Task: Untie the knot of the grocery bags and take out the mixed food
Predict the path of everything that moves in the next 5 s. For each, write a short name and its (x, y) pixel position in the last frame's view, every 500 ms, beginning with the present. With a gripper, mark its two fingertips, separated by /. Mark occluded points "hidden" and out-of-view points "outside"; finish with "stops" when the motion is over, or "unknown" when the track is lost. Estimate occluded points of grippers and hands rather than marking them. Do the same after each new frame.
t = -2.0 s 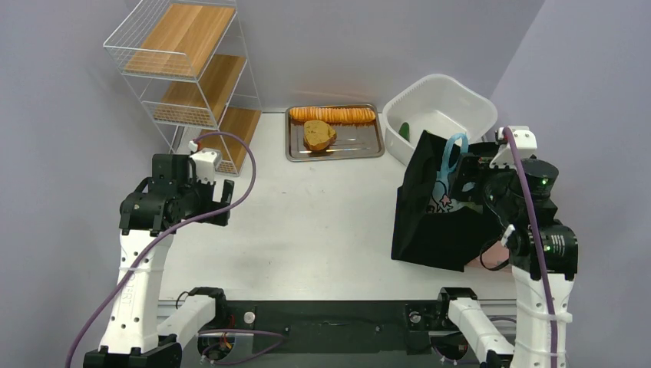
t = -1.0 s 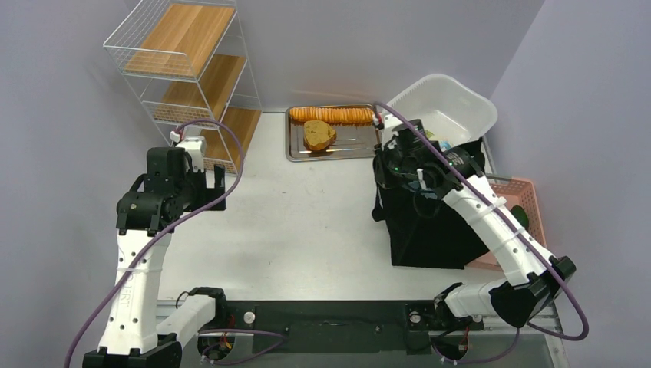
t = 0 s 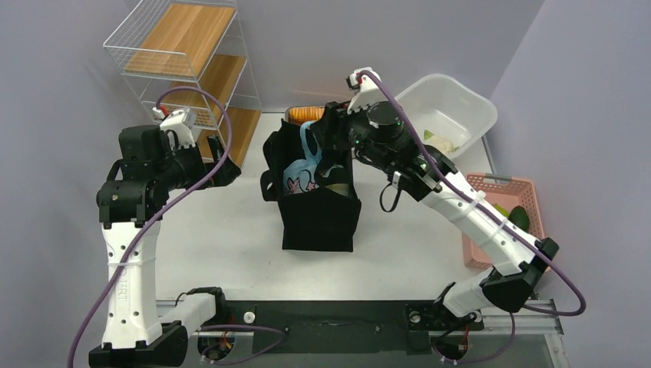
light blue cartoon plastic bag: (313, 178) (313, 178) (313, 178) (313, 179) (313, 180) (313, 180) (313, 180) (313, 180) (313, 180) (316, 175) (322, 161)
robot's left gripper: (208, 173)/(239, 169) (219, 168)/(248, 170) (215, 169)/(245, 173) (211, 174)/(243, 177) (208, 178)/(240, 180) (207, 182)/(240, 184) stops
robot's right gripper: (311, 127)/(331, 120) (308, 148)/(327, 137) (327, 155)/(345, 133) (328, 181)/(334, 160) (337, 197)/(343, 168) (338, 177)/(340, 170) (372, 134)/(375, 132) (323, 163)/(338, 150) (310, 177)/(332, 164) (317, 170)/(319, 168) (341, 140)/(344, 139)

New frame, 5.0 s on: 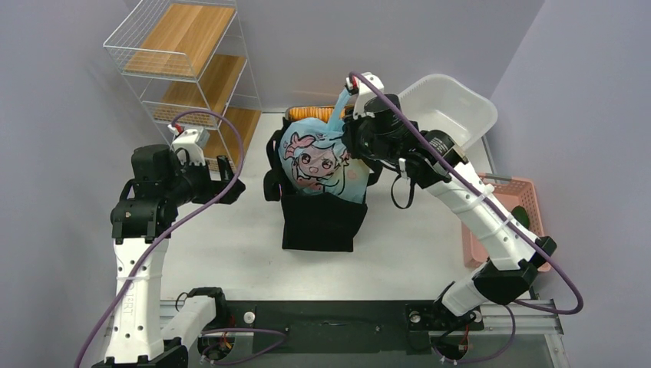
black tote bag: (317, 185) (317, 187) (317, 187) (316, 187) (315, 187) (315, 187) (315, 187) (315, 187) (315, 187) (312, 187) (264, 196)
light blue cartoon plastic bag: (322, 160) (320, 167) (321, 167) (319, 165) (317, 161) (328, 140) (329, 157) (342, 150) (379, 124) (410, 115) (407, 140)
robot's left gripper: (214, 183)/(244, 185) (246, 119)/(270, 142) (307, 119)/(320, 147) (326, 147)/(326, 148) (313, 135)/(313, 136) (321, 106)/(322, 108) (338, 125)/(338, 127) (321, 93)/(325, 109) (244, 102)/(265, 113) (272, 156)/(291, 163) (226, 187)/(227, 187)
robot's right gripper: (342, 139)/(344, 138) (329, 151)/(332, 150) (328, 150)/(330, 149) (334, 147)/(340, 143) (402, 150)/(417, 146) (391, 121)/(424, 101) (322, 149)/(346, 118) (342, 143)/(345, 139) (393, 104)/(399, 102) (428, 99)/(434, 97) (420, 135)/(425, 133)

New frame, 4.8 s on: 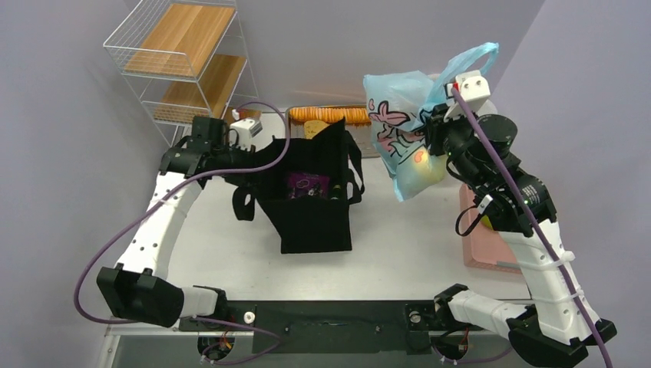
black tote bag: (304, 188) (182, 213) (165, 212) stops
light blue cartoon plastic bag: (411, 128) (399, 164) (384, 180) (371, 185) (359, 191) (348, 196) (340, 206) (341, 205) (366, 189) (365, 190) (354, 202)
robot's left gripper: (258, 180)/(259, 180) (142, 192)/(144, 192) (88, 185)/(118, 184) (74, 138)/(115, 140) (89, 132)/(126, 125) (157, 100)/(188, 106) (217, 125)/(242, 138) (234, 129)/(258, 147) (260, 130)/(279, 150) (263, 140)/(282, 159) (260, 153)/(278, 170)
robot's right gripper: (424, 118)/(430, 117) (409, 152)/(414, 150) (390, 166)/(395, 163) (364, 176)/(367, 173) (355, 188)/(358, 184) (353, 197)/(355, 193) (344, 208)/(355, 190) (348, 211)/(363, 184) (362, 191)/(386, 165) (373, 175)/(396, 158) (357, 208)/(358, 206)

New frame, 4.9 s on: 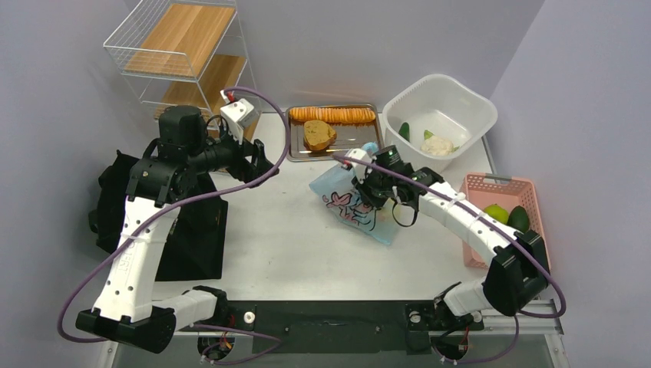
light blue cartoon plastic bag: (357, 198) (337, 232) (342, 240) (344, 244) (346, 240) (356, 237) (350, 238) (344, 236) (339, 232) (337, 236) (339, 243)
robot's left gripper: (259, 151)/(278, 168) (272, 168)/(284, 185) (312, 184)/(318, 198) (341, 228)/(343, 233) (299, 187)/(300, 188) (330, 185)/(337, 206) (354, 226)/(355, 228) (352, 220)/(352, 221) (323, 208)/(324, 210) (298, 218)/(298, 219) (308, 222)/(308, 223)
robot's right gripper: (362, 200)/(364, 198) (352, 218)/(353, 215) (353, 226)/(353, 223) (359, 247)/(359, 245) (379, 248)/(379, 246) (378, 246)/(378, 242) (391, 231)/(409, 205) (363, 237)/(376, 212) (387, 213)/(388, 211) (390, 225)/(400, 207) (357, 225)/(365, 204)

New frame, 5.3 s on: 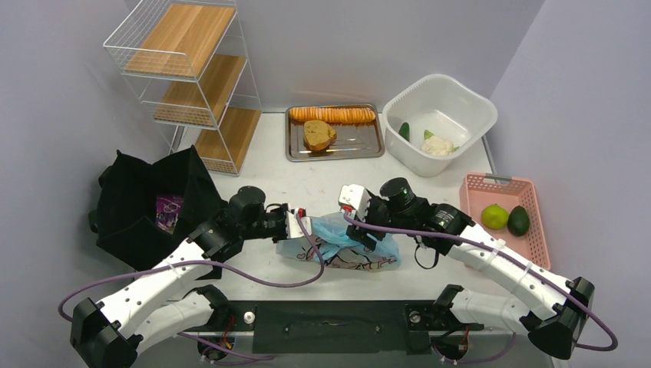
light blue cartoon plastic bag: (339, 243) (339, 244) (341, 242) (337, 220) (337, 224) (336, 229) (331, 226) (324, 215) (306, 198) (316, 219) (312, 230)
robot's left gripper: (307, 221)/(307, 223) (307, 221)/(307, 223) (305, 220)/(305, 222) (287, 210)/(288, 212) (291, 214)/(292, 215) (285, 214)/(285, 215) (302, 170)/(313, 194) (341, 200)/(343, 209) (262, 153)/(263, 154) (304, 250)/(303, 252) (302, 281)/(301, 283)
robot's right gripper: (350, 235)/(357, 213) (354, 237)/(359, 220) (369, 225)/(370, 222) (407, 193)/(408, 191) (369, 203)/(386, 177) (396, 217)/(400, 211) (387, 189)/(388, 187) (382, 180)/(384, 178) (410, 162)/(413, 161) (369, 189)/(384, 167) (308, 223)/(312, 194)

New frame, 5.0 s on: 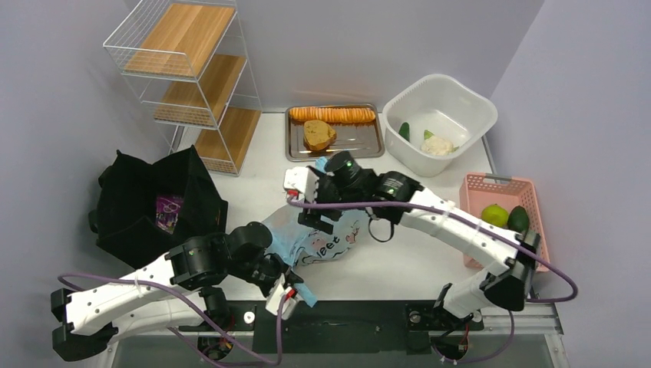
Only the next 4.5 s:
light blue cartoon plastic bag: (312, 230) (306, 239) (309, 240) (315, 238) (318, 238) (318, 238) (324, 237) (328, 232) (332, 219) (330, 222)
robot's left gripper: (302, 281)/(302, 283) (278, 284)/(277, 285) (260, 240)/(258, 270) (302, 210)/(310, 238) (279, 232)/(282, 241) (287, 221)/(287, 222) (295, 217)/(295, 218) (300, 207)/(300, 208) (291, 189)/(292, 192) (325, 210)/(325, 216)
robot's right gripper: (308, 223)/(312, 194) (358, 254)/(358, 228) (354, 234)/(363, 203) (336, 220)/(345, 191) (369, 245)/(371, 231) (374, 237)/(383, 210) (343, 227)/(352, 198) (347, 227)/(355, 198) (363, 190)/(364, 188) (347, 218)/(348, 216)

